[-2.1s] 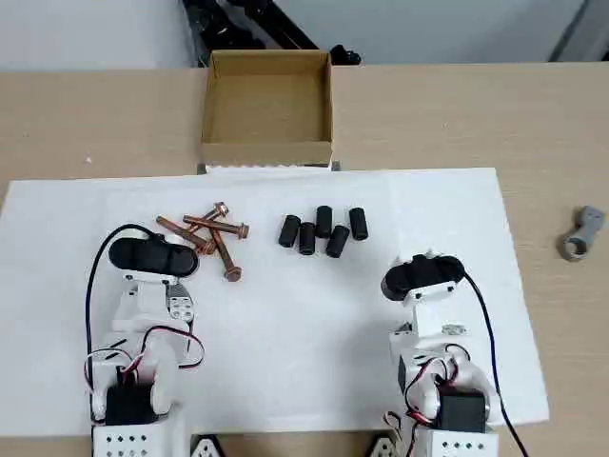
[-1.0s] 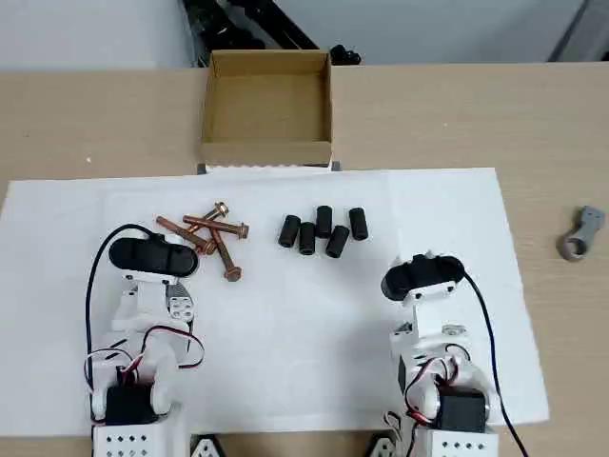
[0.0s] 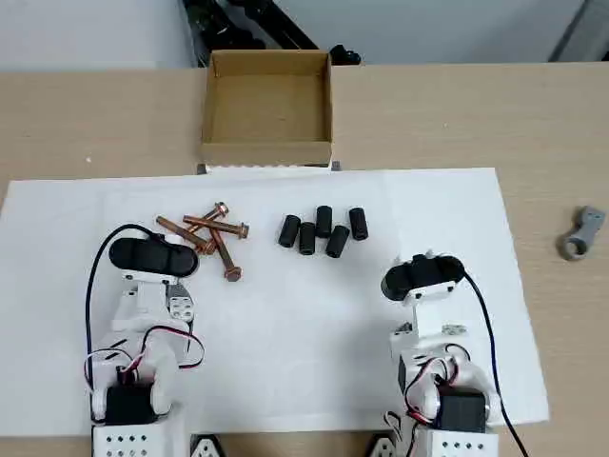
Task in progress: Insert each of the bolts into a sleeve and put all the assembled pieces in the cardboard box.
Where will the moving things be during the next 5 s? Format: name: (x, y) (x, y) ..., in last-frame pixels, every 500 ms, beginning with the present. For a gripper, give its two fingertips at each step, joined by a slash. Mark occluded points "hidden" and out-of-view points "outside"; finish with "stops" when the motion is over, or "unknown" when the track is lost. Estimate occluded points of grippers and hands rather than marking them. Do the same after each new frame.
copper bolt: (187, 235) (187, 235) (187, 235) (187, 235) (187, 235) (187, 235) (186, 239) (186, 248) (186, 258) stops
left gripper: (164, 259)/(173, 260) (165, 258)/(174, 259) (163, 254)/(173, 256) (160, 241)/(170, 244) (165, 218)/(177, 224) (182, 207)/(191, 221) (204, 211)/(209, 234) (208, 214)/(211, 233) (212, 216)/(214, 231) (206, 200)/(211, 211) (194, 172)/(204, 180)
right gripper: (402, 282)/(412, 279) (402, 282)/(412, 279) (404, 279)/(414, 276) (401, 273)/(410, 270) (386, 270)/(397, 267) (372, 268)/(383, 263) (366, 266)/(378, 261) (376, 265)/(388, 260) (386, 264)/(398, 260) (391, 261)/(403, 257) (392, 256)/(404, 252)

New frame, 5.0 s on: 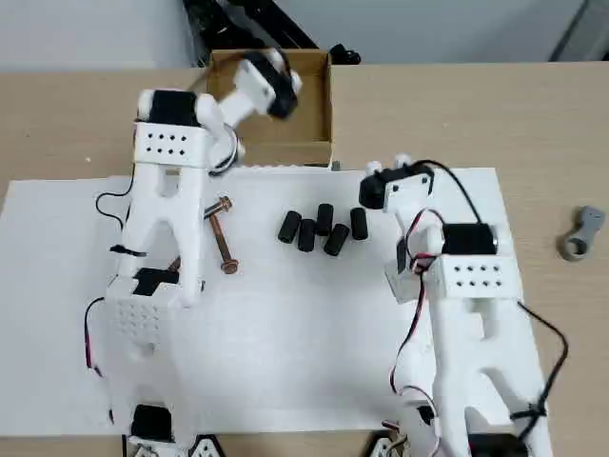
copper bolt: hidden (141, 154) (95, 235) (97, 241) (97, 241) (97, 241) (97, 240) (115, 200) (132, 161) (149, 121) (262, 117)
black sleeve: (358, 224) (358, 224) (358, 224) (358, 224) (361, 226) (365, 229) (369, 231) (357, 223) (345, 215) (333, 207) (321, 196)
black sleeve: (336, 240) (336, 240) (336, 240) (339, 231) (338, 238) (335, 249) (332, 260) hidden hidden hidden hidden
left gripper: (194, 172)/(204, 180) (133, 150)/(149, 150) (87, 219)/(105, 219) (88, 225)/(106, 225) (88, 225)/(107, 225) (88, 224)/(107, 224) (88, 224)/(107, 224) (104, 187)/(126, 183) (120, 149)/(146, 143) (136, 112)/(166, 103) (249, 102)/(284, 97)
right gripper: (392, 256)/(404, 252) (356, 224)/(376, 219) (340, 228)/(375, 222) (343, 228)/(373, 224) (348, 229)/(375, 226) (353, 230)/(377, 227) (359, 231)/(379, 228) (344, 221)/(367, 215) (330, 211)/(356, 202) (315, 201)/(344, 189) (304, 189)/(331, 175)

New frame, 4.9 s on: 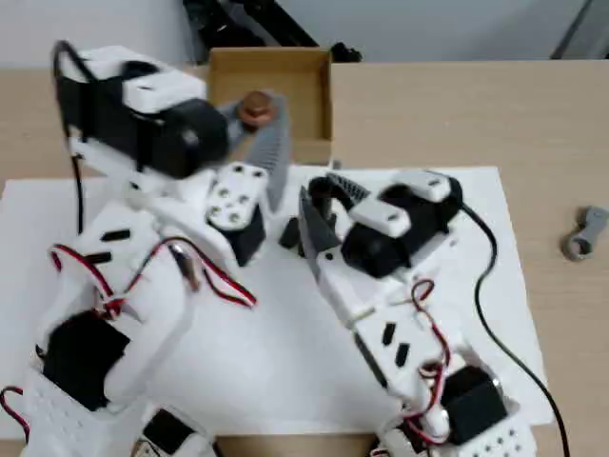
copper bolt: (256, 117) (298, 113) (318, 117) (325, 128) (324, 136) (323, 139) (326, 137) (329, 137) (322, 128) (317, 135) (310, 140)
left gripper: (244, 103)/(278, 97) (286, 98)/(321, 94) (308, 103)/(341, 100) (317, 118)/(349, 115) (317, 128)/(350, 126) (318, 132)/(352, 130) (320, 130)/(356, 130) (324, 118)/(359, 117) (320, 110)/(348, 107) (320, 125)/(348, 125) (322, 129)/(350, 132)
right gripper: (304, 189)/(330, 174) (311, 195)/(336, 181) (314, 197)/(339, 183) (314, 198)/(340, 184) (313, 199)/(340, 185) (313, 199)/(340, 185) (313, 199)/(340, 185) (313, 199)/(340, 185) (312, 199)/(339, 185) (312, 200)/(339, 186) (311, 204)/(338, 188)

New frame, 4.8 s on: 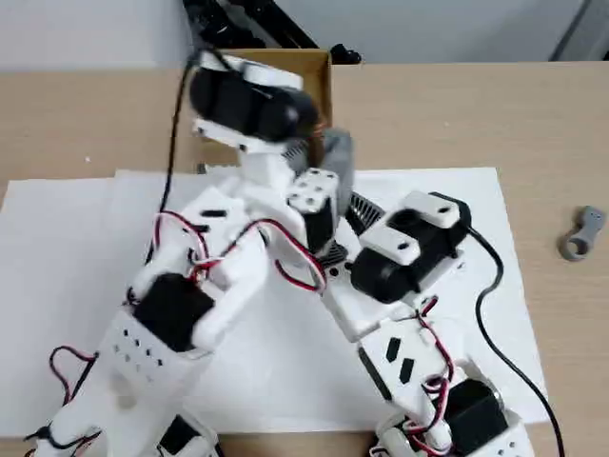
copper bolt: (314, 139) (305, 142) (296, 145) (292, 144) (302, 147) (322, 159) (331, 161) (335, 193) (336, 276) (330, 315) (330, 315)
black sleeve: hidden hidden (325, 218) (325, 218) (324, 218) hidden hidden hidden (337, 225) (388, 205) (439, 167)
left gripper: (320, 133)/(347, 135) (324, 124)/(353, 128) (328, 114)/(358, 121) (330, 104)/(352, 109) (337, 108)/(350, 112) (354, 129)/(367, 133) (365, 128)/(384, 133) (368, 99)/(396, 109) (351, 71)/(376, 79) (282, 91)/(302, 95) (245, 168)/(287, 173)
right gripper: (312, 201)/(339, 187) (311, 208)/(338, 189) (309, 214)/(336, 192) (308, 217)/(335, 193) (312, 218)/(339, 197) (319, 223)/(347, 207) (321, 226)/(351, 209) (321, 223)/(351, 206) (319, 219)/(348, 201) (371, 195)/(401, 185) (424, 153)/(454, 153)

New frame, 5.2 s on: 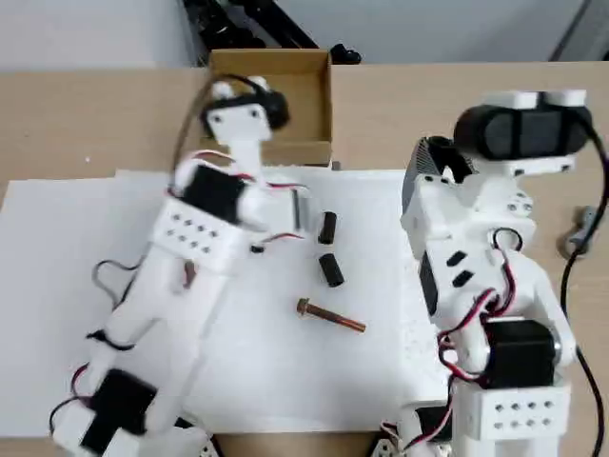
copper bolt: (330, 315) (330, 315) (330, 315) (330, 316) (321, 296) (300, 271) (254, 281) (234, 318) (237, 310) stops
black sleeve: (439, 154) (444, 157) (447, 158) (448, 158) (452, 158) (455, 158) (452, 158) (446, 158) stops
left gripper: (250, 199)/(305, 205) (309, 281)/(328, 304) (321, 294)/(324, 319) (327, 305)/(323, 327) (317, 289)/(314, 306) (290, 263)/(289, 279) (244, 273)/(242, 288) (226, 309)/(222, 324) (222, 296)/(236, 306) (215, 278)/(264, 276) (210, 304)/(257, 297)
right gripper: (422, 140)/(452, 141) (428, 142)/(458, 145) (432, 143)/(461, 145) (432, 143)/(462, 146) (436, 143)/(467, 146) (439, 143)/(471, 147) (436, 143)/(468, 147) (430, 144)/(462, 147) stops

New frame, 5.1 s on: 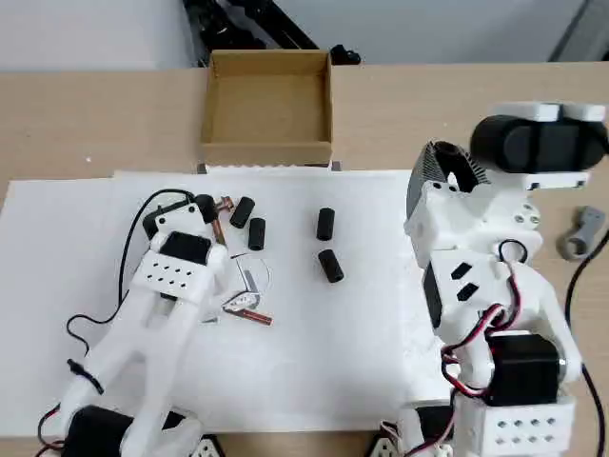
copper bolt: (237, 310) (237, 312) (225, 313) (240, 258) (245, 185) (235, 62) (310, 28) (328, 58) (324, 95) (330, 100) (337, 104)
black sleeve: (446, 158) (436, 169) (426, 171) (413, 177) (402, 178) (392, 170) (348, 182) (337, 187) (337, 187) hidden hidden
left gripper: (209, 309)/(256, 301) (209, 312)/(255, 300) (214, 307)/(229, 301) (231, 252)/(248, 252) (237, 181)/(257, 185) (222, 63)/(252, 64) (295, 29)/(331, 27) (318, 60)/(349, 61) (314, 93)/(342, 95) (320, 98)/(349, 101) (327, 103)/(356, 106)
right gripper: (430, 144)/(462, 147) (420, 154)/(449, 158) (410, 157)/(439, 161) (395, 164)/(426, 165) (384, 166)/(416, 164) (374, 156)/(406, 151) (331, 165)/(359, 164) (320, 172)/(345, 167) (320, 173)/(346, 167) stops

